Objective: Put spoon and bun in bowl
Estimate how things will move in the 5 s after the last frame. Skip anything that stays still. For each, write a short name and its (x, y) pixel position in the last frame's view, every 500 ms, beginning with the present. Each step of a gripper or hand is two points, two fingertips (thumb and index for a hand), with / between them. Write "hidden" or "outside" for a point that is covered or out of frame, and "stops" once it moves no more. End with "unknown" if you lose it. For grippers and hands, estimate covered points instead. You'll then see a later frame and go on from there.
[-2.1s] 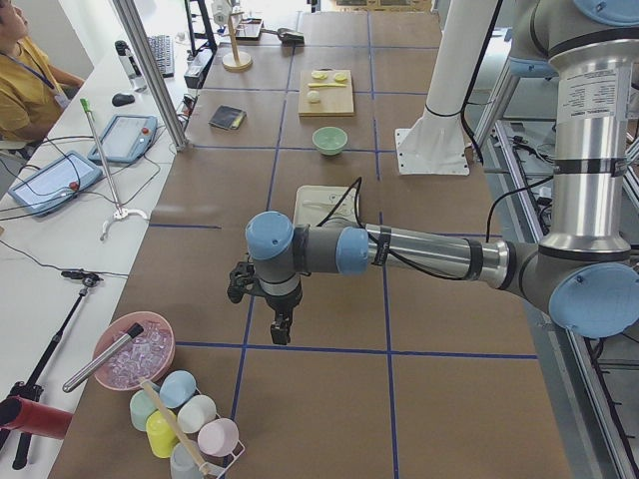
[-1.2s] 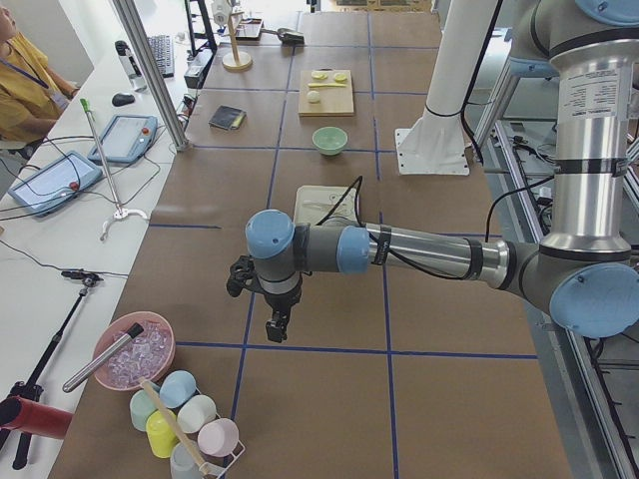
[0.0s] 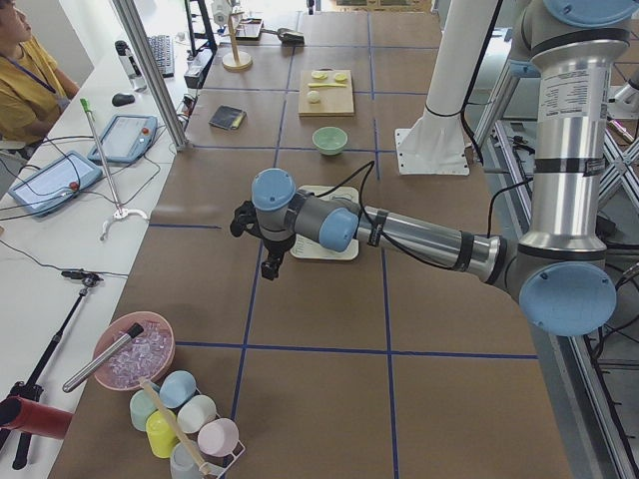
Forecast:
white spoon: hidden hidden (326, 207) (326, 207) (326, 207) (324, 195) (320, 178) (319, 163) (322, 153) (324, 146) hidden
robot's left gripper: (280, 258)/(293, 231) (292, 225)/(301, 203) (302, 210)/(310, 190) (308, 210)/(316, 193) (313, 210)/(319, 197) (316, 207)/(318, 203) (316, 194)/(317, 191) (309, 158)/(309, 154) (320, 141)/(318, 138) (322, 145)/(319, 136) (312, 152)/(311, 140)
robot's right gripper: (315, 15)/(312, 8) (315, 17)/(312, 10) (316, 19)/(313, 12) (316, 20)/(313, 13) (317, 20)/(314, 14) (317, 21)/(314, 15) (317, 21)/(314, 15) (317, 21)/(314, 16) (317, 22)/(314, 16) (316, 24)/(312, 19) (315, 46)/(312, 41)

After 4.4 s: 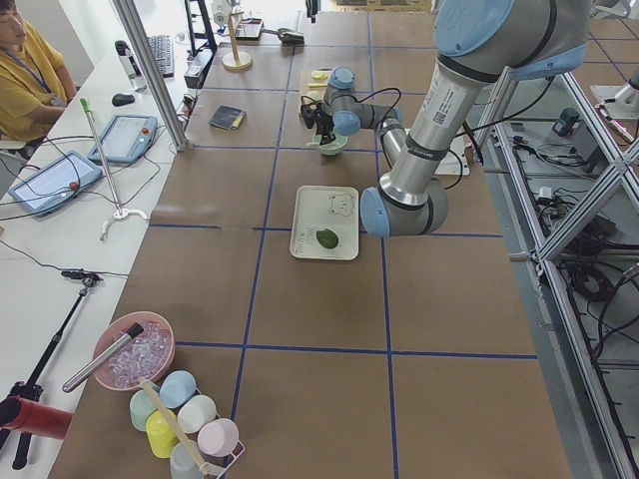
robot's left gripper: (321, 142)/(320, 138) (316, 150)/(314, 138) (296, 169)/(299, 156) (289, 179)/(295, 164) (289, 179)/(295, 164) (289, 179)/(295, 164) (289, 179)/(295, 164) (291, 180)/(297, 165) (286, 187)/(292, 171) stops
robot's right gripper: (317, 23)/(313, 17) (315, 39)/(311, 33) (319, 71)/(317, 65) (319, 92)/(318, 84) (316, 99)/(316, 90) (315, 100)/(315, 92) (314, 99)/(314, 97) (309, 103)/(310, 102) (320, 119)/(322, 118) (332, 131)/(334, 128) (333, 131)/(336, 127)

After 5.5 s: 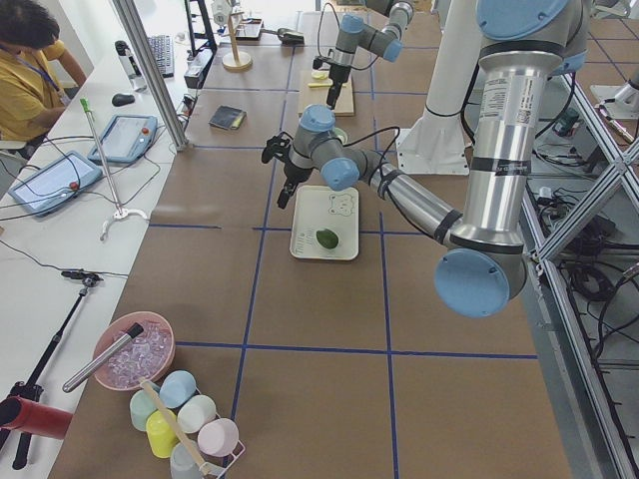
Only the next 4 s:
person's left hand: (68, 96)/(64, 102) (68, 96)/(64, 102) (68, 96)/(64, 102) (68, 96)/(64, 102) (68, 96)/(64, 102) (68, 96)/(64, 102) (70, 97)/(66, 103) (72, 99)/(70, 105) (77, 97)/(81, 102)
person's right hand: (60, 107)/(66, 109) (61, 106)/(67, 108) (61, 105)/(67, 107) (62, 104)/(68, 106) (62, 104)/(68, 106) (62, 104)/(68, 107) (63, 103)/(69, 107) (65, 102)/(71, 107) (74, 102)/(81, 109)
robot's left gripper: (280, 210)/(292, 192) (260, 254)/(280, 234) (254, 307)/(276, 280) (259, 322)/(278, 291) (268, 331)/(285, 299) (257, 326)/(276, 296) (259, 330)/(278, 299) (266, 334)/(284, 302) (273, 338)/(288, 306)
robot's right gripper: (328, 109)/(332, 105) (310, 57)/(314, 52) (309, 23)/(308, 16) (312, 13)/(310, 6) (314, 13)/(311, 6) (315, 13)/(312, 6) (319, 14)/(316, 7) stops

